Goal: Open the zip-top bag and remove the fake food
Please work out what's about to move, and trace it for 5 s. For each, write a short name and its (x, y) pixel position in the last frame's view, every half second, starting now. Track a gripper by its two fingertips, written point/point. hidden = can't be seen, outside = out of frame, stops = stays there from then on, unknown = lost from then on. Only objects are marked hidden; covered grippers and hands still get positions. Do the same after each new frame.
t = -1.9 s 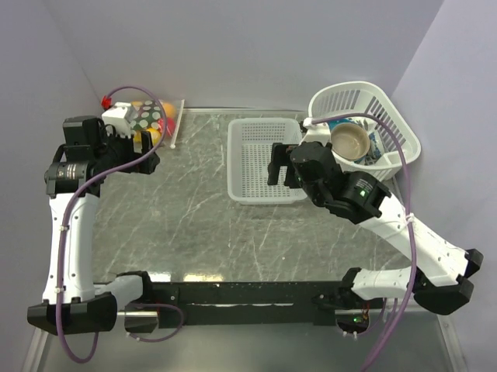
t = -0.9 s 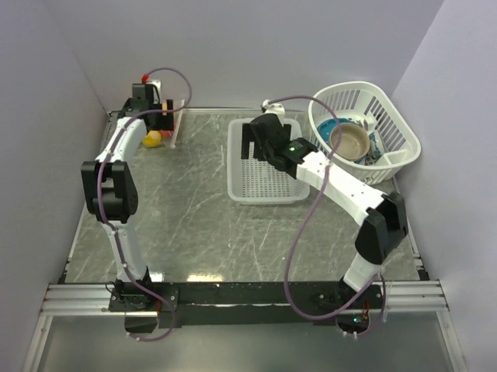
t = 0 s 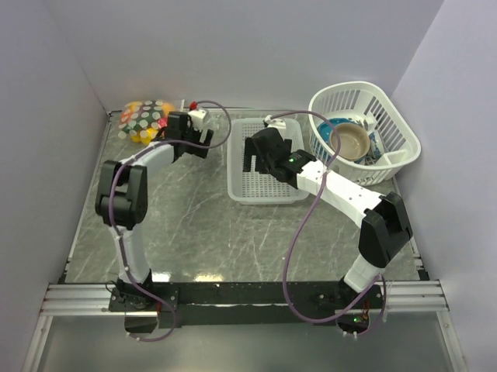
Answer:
polka-dot zip-top bag: (151, 123) (151, 123) (151, 123) (151, 123) (151, 123) (151, 123) (152, 123) (172, 134) (182, 152) (179, 179) (187, 198)
shallow white perforated basket: (266, 160) (266, 160) (266, 160) (266, 160) (266, 160) (266, 160) (266, 160) (268, 168) (269, 176) stops
red apple: (165, 126) (165, 126) (165, 126) (165, 126) (165, 126) (165, 126) (165, 126) hidden (183, 149) (177, 168) (184, 190)
yellow pear: (151, 138) (151, 138) (151, 138) (151, 138) (151, 138) (151, 138) (151, 138) (172, 149) (173, 166) (166, 189) (167, 205)
orange peach: (168, 111) (168, 111) (168, 111) (168, 111) (168, 111) (168, 111) (170, 111) (187, 113) (197, 131) (198, 158) (211, 184)
robot's left gripper: (187, 141)/(208, 150) (186, 134)/(206, 142) (175, 136)/(195, 146) (163, 130)/(182, 139) (169, 131)/(189, 139) (170, 132)/(177, 136) (172, 133)/(172, 133) (173, 121)/(173, 121) (173, 146)/(173, 146) (166, 160)/(166, 160) (171, 178)/(171, 178)
robot's right gripper: (249, 163)/(274, 164) (251, 160)/(277, 162) (250, 160)/(276, 162) (251, 162)/(276, 164) (251, 161)/(276, 163) (252, 160)/(278, 163) (256, 172)/(281, 173) (263, 199)/(285, 199) (269, 212)/(290, 212) (226, 138)/(254, 131) (210, 162)/(227, 140)

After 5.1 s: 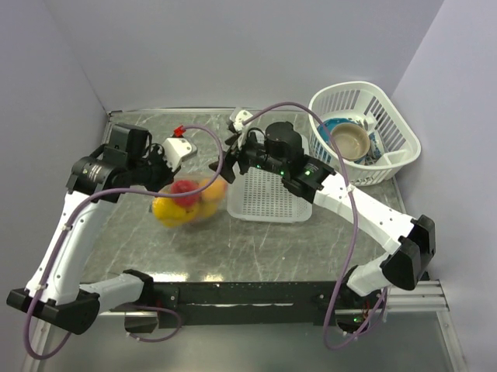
polka-dot zip-top bag: (188, 200) (189, 197) (193, 208) (201, 210) (211, 205) stops
red apple: (185, 193) (187, 194) (189, 200) (195, 202) (206, 195) stops
yellow pear: (167, 208) (169, 205) (166, 207) (175, 203) (187, 194) (192, 194) (190, 198) (191, 197) (188, 195) stops
orange peach: (213, 188) (214, 191) (217, 205) (222, 210) (230, 208) (234, 210) (231, 213) (231, 214) (230, 210) stops
robot's left gripper: (174, 181)/(174, 181) (180, 184)/(180, 184) (183, 183)/(183, 183) (159, 154)/(178, 176) (157, 169)/(169, 189) (171, 161)/(175, 181) (180, 164)/(183, 185) (183, 169)/(184, 181) (189, 178)/(189, 179) (186, 174)/(186, 176) (193, 179)/(193, 180)
robot's right gripper: (209, 165)/(224, 143) (200, 190)/(206, 170) (199, 189)/(199, 189) (205, 194)/(205, 194) (219, 178)/(219, 178) (219, 186)/(219, 186) (215, 190)/(215, 190) (214, 190)/(214, 190) (213, 187)/(213, 187) (211, 187)/(216, 180) (185, 169)/(190, 159)

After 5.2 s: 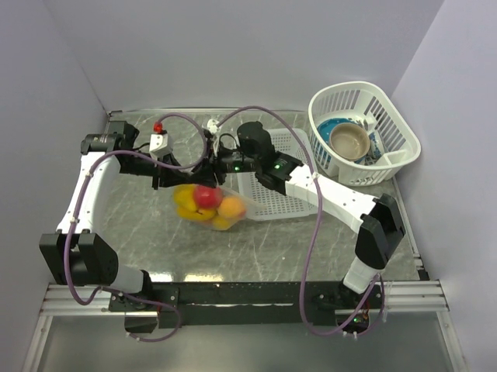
robot's right gripper: (188, 181)/(190, 173) (193, 180)/(193, 180) (196, 183)/(196, 183) (195, 184)/(199, 175) (187, 175)/(190, 167) (181, 170)/(183, 164) (179, 174)/(181, 170) (179, 175)/(183, 166) (182, 174)/(183, 171) (187, 177)/(187, 175) (210, 182)/(211, 180)

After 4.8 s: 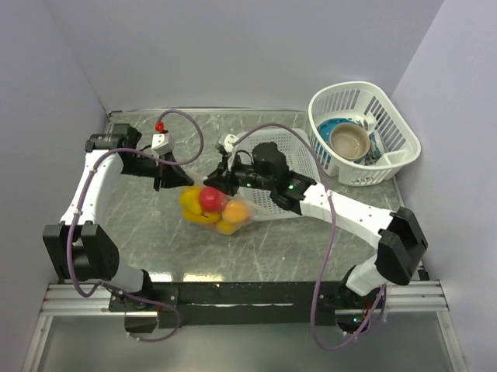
polka-dot zip-top bag: (217, 208) (205, 198) (194, 194) (195, 191) (199, 192) (199, 194) (200, 196) (201, 200) (200, 206) stops
red apple: (212, 199) (203, 191) (194, 186) (196, 184) (199, 187) (200, 189) (201, 192) (201, 197) (199, 205) (199, 209) (206, 216)
yellow pear: (191, 198) (183, 188) (174, 181) (175, 182) (175, 187) (176, 190) (177, 193) (177, 198) (175, 205) (172, 206) (179, 207)
orange peach: (236, 212) (225, 207) (212, 205) (215, 200) (218, 201) (219, 202) (220, 204) (222, 206) (222, 209) (220, 211) hidden
robot's left gripper: (193, 182)/(193, 182) (186, 171)/(186, 171) (178, 163)/(178, 163) (179, 160)/(179, 160) (186, 171)/(186, 171) (186, 173)/(186, 173) (187, 176)/(187, 176) (192, 184)/(192, 184) (195, 194)/(195, 194) (192, 199)/(192, 199) (145, 160)/(155, 174)
robot's right gripper: (205, 181)/(206, 180) (227, 192)/(228, 191) (235, 210)/(236, 208) (238, 222)/(246, 213) (219, 170)/(229, 161) (221, 185)/(225, 182) (215, 190)/(215, 190) (199, 191)/(207, 186) (194, 205)/(212, 192) (194, 207)/(214, 194) (195, 225)/(211, 209)

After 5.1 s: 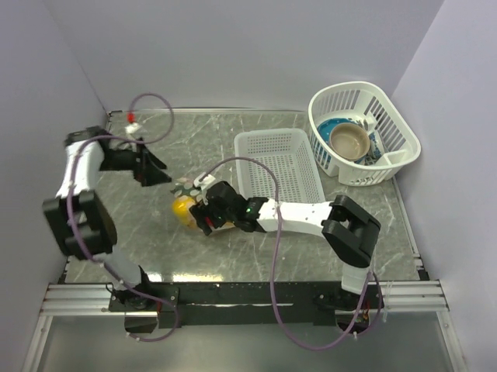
polka-dot zip-top bag: (202, 206) (205, 209) (205, 210) (195, 207) (182, 202) (186, 206) (186, 207) (184, 206) stops
red apple: (210, 219) (217, 224) (217, 226) (219, 227) (234, 203) (262, 174) (276, 195) stops
yellow pear: (184, 208) (189, 212) (189, 214) (187, 215) (187, 217) (193, 222) (193, 224) (193, 222) (191, 222) (190, 223) (196, 218)
green cucumber: (189, 194) (196, 198) (195, 201) (189, 200) (184, 201) (189, 207) (190, 209) (188, 206) stops
robot's left gripper: (167, 167)/(172, 178) (191, 176)/(192, 184) (200, 186)/(202, 194) (188, 178)/(188, 178) (169, 187)/(169, 187) stops
robot's right gripper: (200, 225)/(216, 210) (205, 230)/(221, 215) (205, 232)/(220, 216) (207, 232)/(222, 216) (219, 210)/(237, 196) (250, 170)/(272, 166) (265, 199)/(290, 194) (223, 212)/(226, 209) (189, 227)/(204, 211) (181, 232)/(197, 213) (198, 230)/(209, 219)

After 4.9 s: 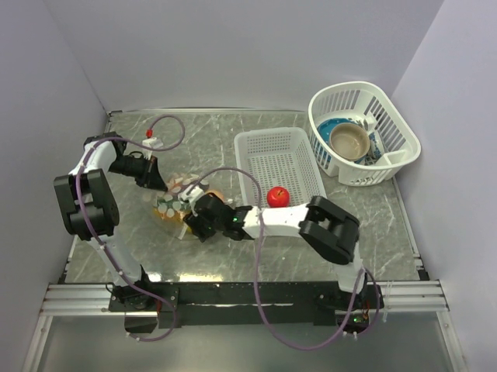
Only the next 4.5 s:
yellow pear: (193, 222) (226, 189) (244, 175) (261, 161) (267, 154) (263, 159) (262, 159) (262, 159) (262, 159) (259, 157)
green cucumber: (185, 208) (191, 223) (190, 226) (190, 229) (189, 232) (190, 228) (194, 226) (220, 213) (255, 185) (281, 176)
orange peach: (213, 200) (207, 208) (205, 209) (203, 211) (201, 212) hidden hidden (201, 213) stops
robot's right gripper: (195, 231)/(205, 220) (223, 202)/(237, 192) (252, 185)/(277, 180) (209, 215)/(221, 204) (202, 242)/(213, 227) (182, 237)/(194, 221) (201, 237)/(207, 230) (231, 235)/(238, 228) (261, 195)/(271, 192) (258, 177)/(283, 176)

